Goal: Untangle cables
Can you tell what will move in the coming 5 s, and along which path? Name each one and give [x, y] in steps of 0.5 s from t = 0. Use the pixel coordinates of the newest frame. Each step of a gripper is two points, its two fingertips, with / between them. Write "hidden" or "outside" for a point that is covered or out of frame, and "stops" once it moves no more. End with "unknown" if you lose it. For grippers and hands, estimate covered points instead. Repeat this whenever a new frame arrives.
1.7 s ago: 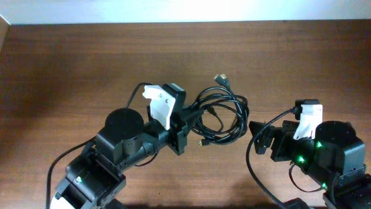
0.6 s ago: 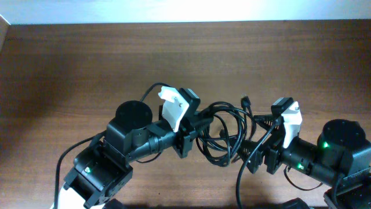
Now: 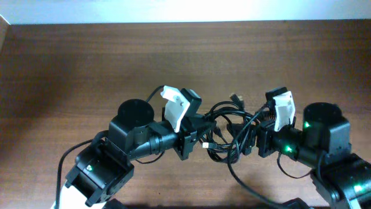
black cable: [227, 132] [220, 129] [214, 127] [213, 129] [211, 131] [214, 116] [212, 105] [212, 117] [217, 108] [221, 113] [222, 116]
thin black cable: [226, 131] [221, 128] [216, 126] [215, 127] [213, 129] [217, 115] [216, 105] [217, 115] [222, 108] [223, 114] [223, 117]
black cable: [226, 134] [219, 130] [213, 128] [211, 130] [210, 132] [213, 117] [211, 107] [211, 118] [215, 109] [219, 114] [221, 117]
robot's left gripper: [215, 122]/[215, 123] [197, 119]/[198, 119] [189, 116]/[189, 116] [175, 111]/[176, 111] [198, 122]/[198, 123] [161, 110]/[192, 134] [178, 110]/[198, 112] [198, 145]/[198, 145] [143, 118]/[175, 140] [205, 109]/[227, 137] [224, 113]/[224, 114]
robot's right gripper: [229, 126]/[254, 114] [243, 130]/[274, 128] [249, 134]/[281, 134] [217, 152]/[230, 124] [235, 125]/[262, 126] [245, 121]/[245, 121] [234, 102]/[234, 102] [244, 102]/[244, 102] [248, 102]/[249, 102] [236, 112]/[236, 112] [236, 116]/[236, 116]

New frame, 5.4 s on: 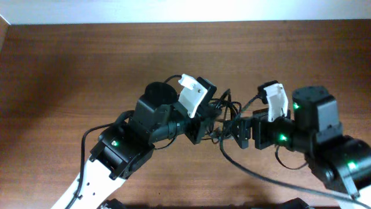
black cable: [223, 117] [224, 110] [232, 108] [231, 125] [231, 114] [186, 114] [142, 115] [147, 135] [153, 156] [159, 156] [167, 142]
thin black cable: [223, 118] [223, 112] [231, 109] [231, 127] [232, 114] [191, 116] [151, 117] [151, 138] [152, 159] [156, 163] [160, 158]
black cable: [221, 117] [223, 111] [232, 109] [230, 127] [230, 115] [188, 116] [146, 116] [149, 135] [152, 154] [158, 156] [163, 148]
robot's left gripper: [220, 110]/[221, 111] [216, 102]/[217, 103] [224, 101]/[225, 102] [228, 115]/[228, 116] [228, 112]/[229, 113] [153, 96]/[154, 96] [95, 104]/[96, 103] [138, 106]/[166, 98] [148, 124]/[175, 126] [166, 131]/[166, 131] [156, 109]/[173, 111]
robot's right gripper: [226, 124]/[252, 114] [230, 137]/[255, 123] [227, 135]/[251, 121] [235, 121]/[264, 110] [235, 116]/[265, 112] [247, 117]/[280, 117] [255, 115]/[288, 122] [255, 116]/[288, 123] [251, 118]/[283, 123] stops

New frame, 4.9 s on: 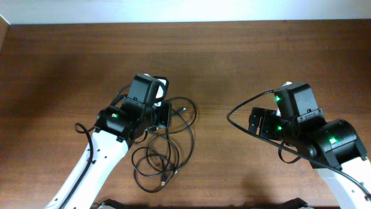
black cable: [167, 142] [167, 142] [170, 112] [176, 89] [192, 99] [208, 108] [296, 99] [366, 131] [364, 142] [358, 131] [355, 125]
thin black cable: [160, 158] [160, 158] [176, 143] [190, 131] [194, 133] [197, 134] stops
black cable: [163, 148] [163, 148] [164, 127] [165, 111] [167, 114] [168, 117] stops
robot's left gripper: [164, 110]/[164, 110] [161, 124]/[183, 132] [183, 124]/[183, 124] [170, 31]/[170, 31] [164, 24]/[164, 24] [132, 50]/[173, 52] [156, 84]/[189, 86] stops
robot's right gripper: [251, 118]/[284, 124] [251, 118]/[284, 124] [251, 120]/[284, 125] [244, 123]/[277, 126] [181, 107]/[191, 77] [206, 87]/[206, 87] [322, 32]/[322, 32] outside outside outside [243, 101]/[262, 102]

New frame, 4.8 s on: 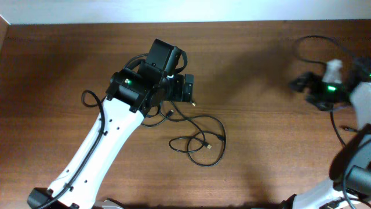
thin black cable: [198, 137] [198, 137] [210, 115] [223, 93] [237, 36] [261, 36] [241, 35] [288, 44] [336, 53] [351, 55] [335, 54]
black cable: [169, 118] [169, 118] [185, 111] [200, 105] [203, 75] [209, 77] [213, 79] stops
robot's right gripper: [289, 83]/[305, 96] [215, 129]/[234, 131] [199, 139]/[199, 139] [226, 81]/[226, 81] [259, 1]/[260, 1] outside outside outside outside outside [308, 45]/[331, 56]

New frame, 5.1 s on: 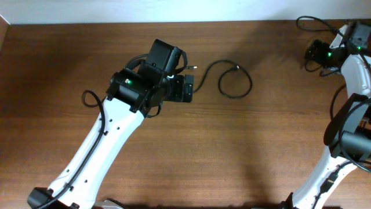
black cable: [214, 79] [214, 79] [214, 79] [214, 79] [220, 78] [290, 78] [293, 81] stops
robot's left gripper: [157, 85]/[189, 87] [157, 85]/[189, 87] [157, 85]/[189, 87] [157, 85]/[189, 87] [157, 85]/[189, 87] [157, 85]/[189, 87] [157, 85]/[189, 87] [157, 85]/[189, 87] [157, 85]/[189, 87] [153, 93]/[185, 96] [143, 103]/[173, 109]
robot's right gripper: [306, 50]/[329, 61] [288, 44]/[316, 52] [234, 84]/[259, 86] [216, 95]/[235, 93] [238, 89]/[241, 88] [304, 99]/[309, 102] [317, 83]/[347, 96] [310, 86]/[338, 100] [308, 86]/[335, 101] stops

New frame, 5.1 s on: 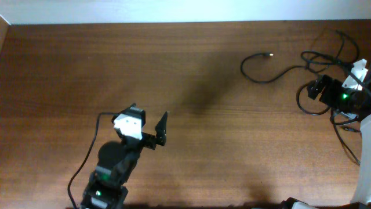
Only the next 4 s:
robot's left gripper: [136, 104]/[166, 113] [114, 126]/[144, 129] stops
robot's right gripper: [308, 86]/[334, 101] [308, 86]/[334, 101] [308, 86]/[334, 101] [314, 83]/[342, 97] [286, 102]/[318, 103] [277, 124]/[304, 127] [265, 126]/[295, 124] stops

